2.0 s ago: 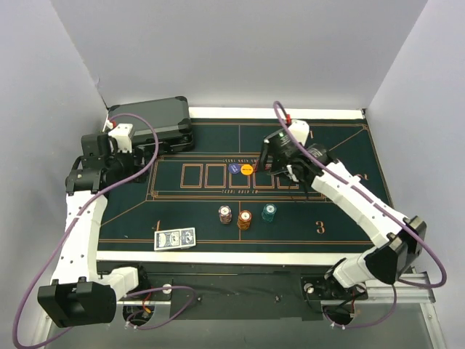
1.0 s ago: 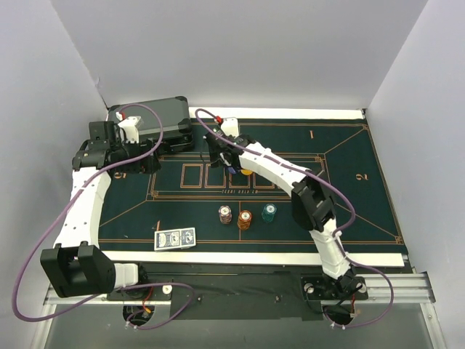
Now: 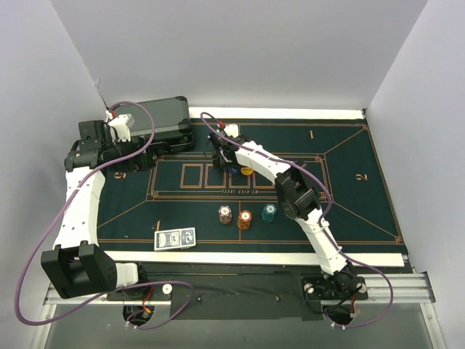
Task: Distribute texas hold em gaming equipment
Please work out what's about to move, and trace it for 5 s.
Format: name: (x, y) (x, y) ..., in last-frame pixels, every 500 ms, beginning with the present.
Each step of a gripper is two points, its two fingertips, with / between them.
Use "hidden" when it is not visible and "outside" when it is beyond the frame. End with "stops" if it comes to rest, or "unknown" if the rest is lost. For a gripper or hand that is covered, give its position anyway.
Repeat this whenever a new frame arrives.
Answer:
blue small blind button: (233, 169) (228, 171) (196, 187) (175, 192) (166, 193) stops
left gripper: (153, 168)/(139, 169) (150, 167)/(137, 169) (146, 167)/(132, 170) stops
right gripper: (217, 168)/(228, 170) (215, 170)/(226, 173) (188, 185)/(200, 187) (177, 187)/(193, 189) (178, 185)/(197, 187) (220, 180)/(236, 182) (232, 181)/(248, 183) (235, 185)/(251, 187) (237, 177)/(249, 178) (238, 168)/(250, 169) (238, 157)/(250, 158)

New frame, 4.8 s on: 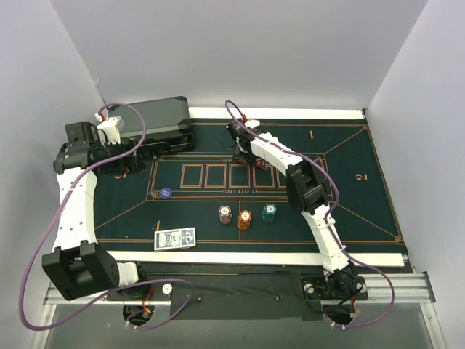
red and black triangular marker: (260, 163) (260, 163) (260, 163) (260, 163) hidden hidden (296, 182) (296, 182) (305, 187) (315, 194) hidden
left gripper: (145, 169)/(132, 173) (144, 169)/(131, 173) (143, 169)/(129, 173) (141, 169)/(128, 172) (141, 170)/(128, 174) (141, 173)/(128, 177) (141, 174)/(128, 178) (141, 174)/(128, 178) (141, 174)/(128, 178) (142, 176)/(129, 180) (150, 183)/(137, 187)
right gripper: (237, 161)/(248, 162) (242, 149)/(253, 151) (247, 153)/(259, 156) (253, 163)/(265, 165) (280, 183)/(291, 186) (299, 197)/(310, 199) (277, 166)/(295, 171) (277, 176)/(296, 181) (295, 183)/(308, 187) (307, 192)/(319, 195) (256, 192)/(275, 195)

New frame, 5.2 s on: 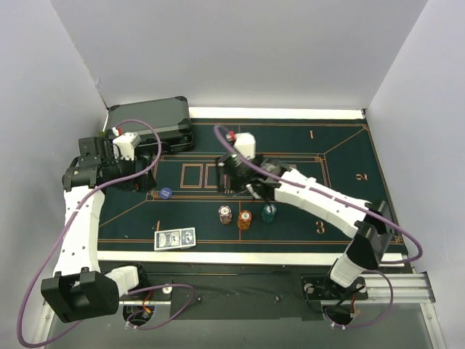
small stack of pink and white chips: (225, 212) (225, 212) (225, 212) (225, 212) (225, 212) (225, 212) hidden hidden hidden (181, 192) (181, 192)
left gripper: (155, 188)/(142, 190) (150, 188)/(137, 191) (149, 188)/(135, 191) (148, 188)/(134, 191) (147, 188)/(134, 191) (147, 188)/(133, 191) (143, 186)/(129, 190) (140, 181)/(126, 186) stops
right gripper: (221, 190)/(244, 193) (208, 215)/(232, 214) (211, 217)/(232, 215) (215, 216)/(232, 214) (218, 216)/(232, 213) (214, 213)/(227, 210) (196, 202)/(209, 200) (181, 196)/(194, 194) (176, 195)/(189, 193) (173, 195)/(190, 193) (187, 184)/(207, 181)

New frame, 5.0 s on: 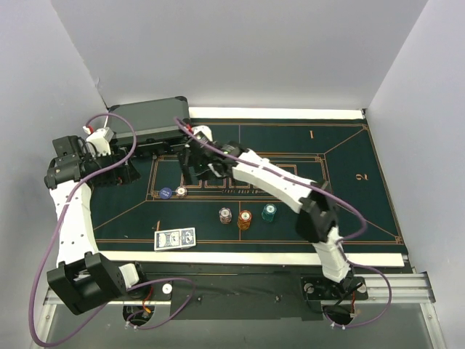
small stack of pink and white chips: (225, 215) (225, 215) (225, 215) (225, 215) (225, 215) (225, 215) (225, 215) hidden hidden hidden (258, 152)
right gripper: (188, 183)/(209, 180) (206, 209)/(227, 204) (213, 217)/(233, 213) (215, 217)/(233, 214) (218, 218)/(232, 214) (219, 218)/(232, 214) (219, 218)/(232, 214) (228, 201)/(240, 198) (242, 171)/(255, 170) (252, 151)/(265, 151) (252, 152)/(265, 152)

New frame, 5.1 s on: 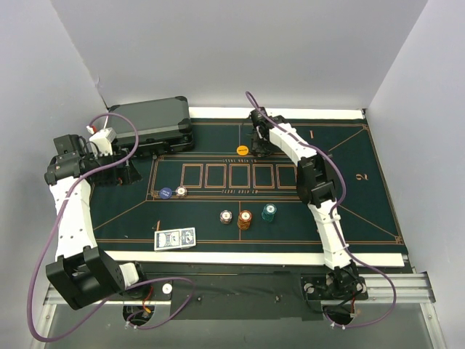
small stack of pink and white chips: (226, 217) (226, 217) (226, 217) (226, 217) (226, 217) (226, 217) (226, 217) (226, 213) (226, 209) (259, 185) (299, 200)
left gripper: (140, 179)/(126, 184) (140, 179)/(126, 184) (140, 181)/(126, 186) (140, 183)/(126, 189) (140, 184)/(126, 190) (140, 185)/(126, 191) stops
right gripper: (252, 153)/(265, 153) (249, 153)/(268, 153) (228, 181)/(249, 178) (211, 207)/(233, 201) (212, 218)/(233, 212) (216, 221)/(234, 216) (219, 220)/(232, 215) (219, 216)/(232, 212) (219, 210)/(232, 207) (253, 185)/(266, 183) (292, 200)/(306, 199)

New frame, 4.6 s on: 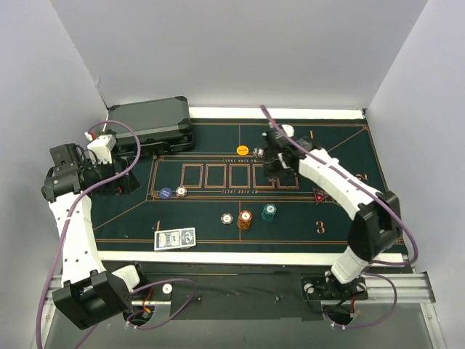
small stack of pink and white chips: (272, 177) (306, 206) (307, 207) (307, 207) (307, 207) (307, 207) hidden hidden hidden hidden hidden
right gripper: (266, 177)/(279, 175) (299, 206)/(313, 206) (300, 206)/(313, 206) (297, 201)/(317, 207) (281, 198)/(304, 205) (240, 204)/(263, 206) (229, 216)/(252, 215) (232, 216)/(253, 216) (235, 216)/(252, 216) stops

